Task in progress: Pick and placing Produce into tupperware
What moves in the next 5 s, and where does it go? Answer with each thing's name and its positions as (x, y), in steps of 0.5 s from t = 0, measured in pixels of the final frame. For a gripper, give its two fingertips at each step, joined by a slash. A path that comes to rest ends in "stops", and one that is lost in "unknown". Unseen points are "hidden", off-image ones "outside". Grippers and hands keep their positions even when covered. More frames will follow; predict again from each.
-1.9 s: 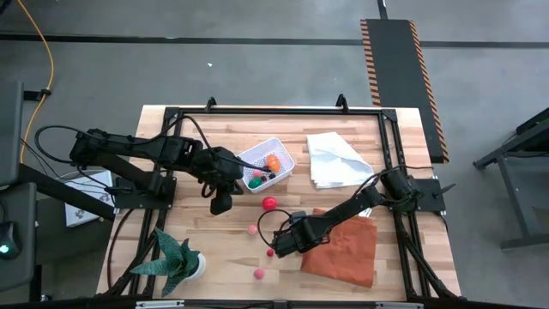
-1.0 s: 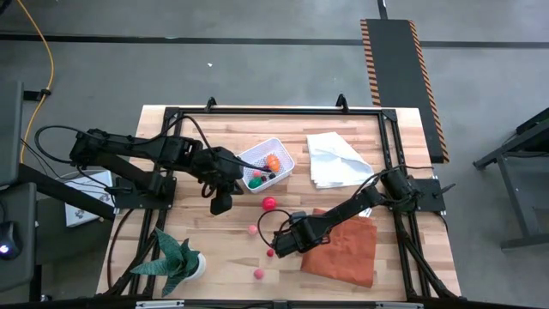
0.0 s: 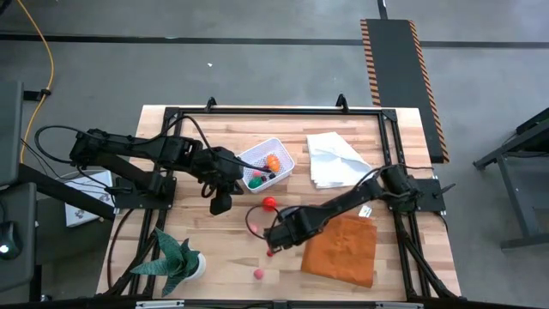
small red berry: hidden hidden hidden hidden hidden hidden hidden (288, 135) (281, 140) hidden (266, 160)
robot's left gripper: (243, 193)/(243, 193) (243, 191)/(243, 192) (241, 179)/(241, 179) (227, 163)/(227, 164) (224, 165)/(224, 166) (225, 165)/(225, 165) (225, 165)/(225, 165) (225, 164)/(225, 165) (219, 177)/(219, 177) (205, 179)/(205, 179) (208, 178)/(208, 179)
robot's right gripper: (288, 241)/(293, 239) (283, 226)/(287, 222) (285, 223)/(290, 219) (287, 204)/(292, 200) (296, 175)/(300, 171) (305, 152)/(308, 147) (306, 151)/(308, 145) (291, 139)/(292, 133) (280, 143)/(282, 138) (272, 149)/(274, 144) (267, 155)/(269, 151)

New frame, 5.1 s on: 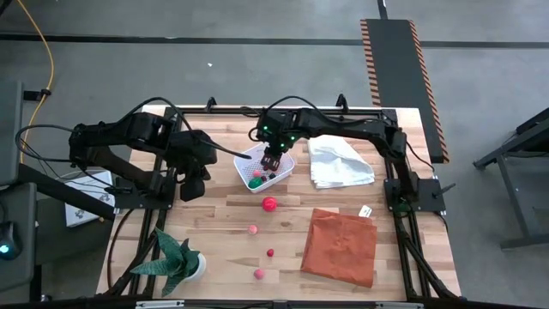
robot's left gripper: (209, 178)/(209, 179) (211, 178)/(211, 178) (212, 178)/(212, 178) (212, 178)/(212, 178) (212, 178)/(212, 178) (212, 178)/(212, 178) (212, 178)/(212, 179) (215, 179)/(215, 179) (219, 178)/(219, 179) (218, 180)/(218, 180) (223, 179)/(223, 179)
robot's right gripper: (267, 157)/(269, 152) (264, 164)/(266, 159) (263, 168)/(265, 164) (262, 168)/(264, 163) (261, 170)/(265, 163) (260, 162)/(262, 155) (276, 149)/(279, 140) (286, 158)/(288, 148) (294, 169)/(295, 158) (296, 181)/(298, 171) (311, 194)/(313, 187)

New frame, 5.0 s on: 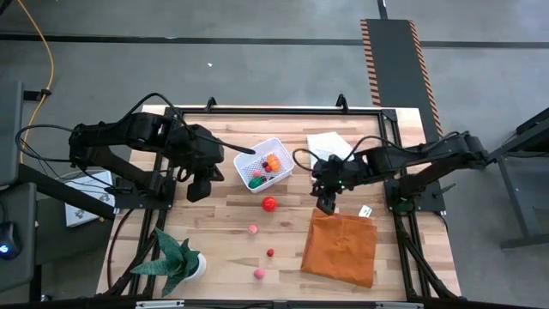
robot's left gripper: (223, 179)/(223, 179) (237, 185)/(237, 185) (247, 213)/(247, 213) (250, 223)/(250, 223) (251, 222)/(250, 225) (256, 215)/(253, 226) (257, 218)/(254, 227) (255, 218)/(252, 227) (256, 220)/(253, 228) (247, 219)/(244, 227) (241, 223)/(238, 231)
robot's right gripper: (311, 194)/(313, 187) (314, 209)/(316, 202) (319, 204)/(321, 197) (327, 201)/(329, 193) (341, 191)/(343, 184) (347, 188)/(350, 181) (346, 201)/(347, 192) (351, 207)/(351, 198) stops

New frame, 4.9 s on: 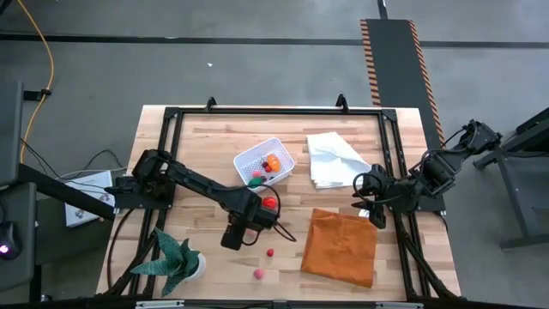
robot's left gripper: (239, 222)/(237, 230) (248, 224)/(246, 232) (261, 225)/(258, 233) (260, 208)/(258, 217) (247, 213)/(245, 222) (245, 215)/(243, 224) (248, 216)/(246, 224) (252, 216)/(248, 229) (254, 218)/(249, 232) (254, 221)/(249, 235) (254, 224)/(248, 238)

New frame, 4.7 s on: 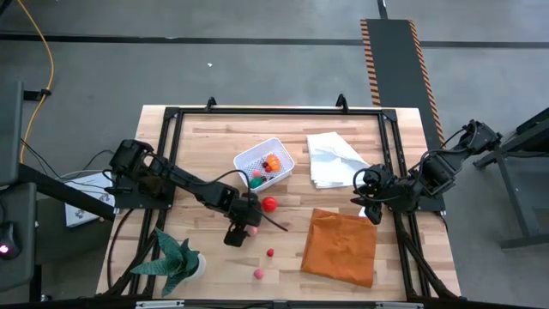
small pink peach: (252, 230) (252, 230) (251, 231) (251, 231) (251, 231) (252, 231) (254, 229) (262, 220) (268, 205) hidden hidden
robot's left gripper: (254, 222)/(249, 236) (254, 222)/(249, 236) (256, 223)/(252, 237) (255, 223)/(250, 237) (254, 226)/(251, 236) (253, 228)/(251, 234) (254, 228)/(252, 235) (263, 220)/(262, 227) (268, 194)/(267, 201) (263, 162)/(265, 169) (260, 150)/(262, 156)

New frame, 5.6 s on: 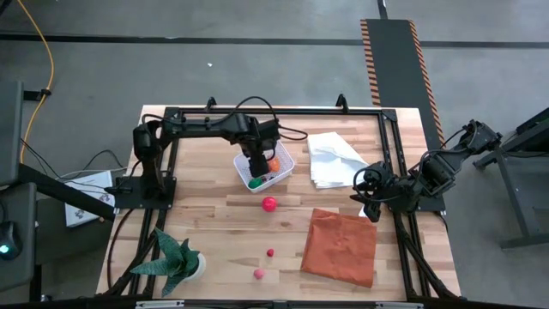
robot's left gripper: (257, 155)/(259, 161) (255, 156)/(258, 164) (252, 157)/(255, 167) (250, 158)/(251, 162) (243, 171)/(243, 172) (236, 183)/(236, 184) (239, 207)/(239, 208) (240, 216)/(240, 217) (229, 226)/(229, 227) (232, 223)/(232, 224) (230, 220)/(230, 220)
robot's right gripper: (350, 197)/(353, 189) (350, 197)/(353, 189) (350, 197)/(353, 190) (350, 197)/(353, 190) (348, 198)/(350, 191) (341, 203)/(343, 195) (322, 215)/(323, 207) (303, 231)/(303, 223) (283, 234)/(284, 228) (279, 243)/(279, 236) (277, 243)/(277, 235)

